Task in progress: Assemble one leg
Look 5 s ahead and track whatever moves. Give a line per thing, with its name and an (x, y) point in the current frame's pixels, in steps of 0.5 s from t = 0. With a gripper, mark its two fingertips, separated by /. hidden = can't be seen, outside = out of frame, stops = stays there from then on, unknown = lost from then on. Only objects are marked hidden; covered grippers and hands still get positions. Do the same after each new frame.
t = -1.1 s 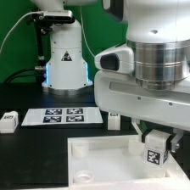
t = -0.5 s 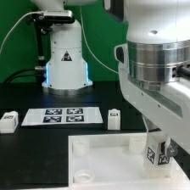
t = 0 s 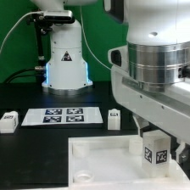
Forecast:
gripper: (150, 140)/(175, 154) (139, 143)/(183, 148) (138, 150)/(177, 142) (147, 149)/(168, 143) (149, 146)/(169, 146) (150, 143)/(168, 149) (151, 141)/(163, 150) (141, 139)/(171, 154) (133, 146)/(178, 149) (133, 151)/(172, 144) (140, 150)/(167, 145)

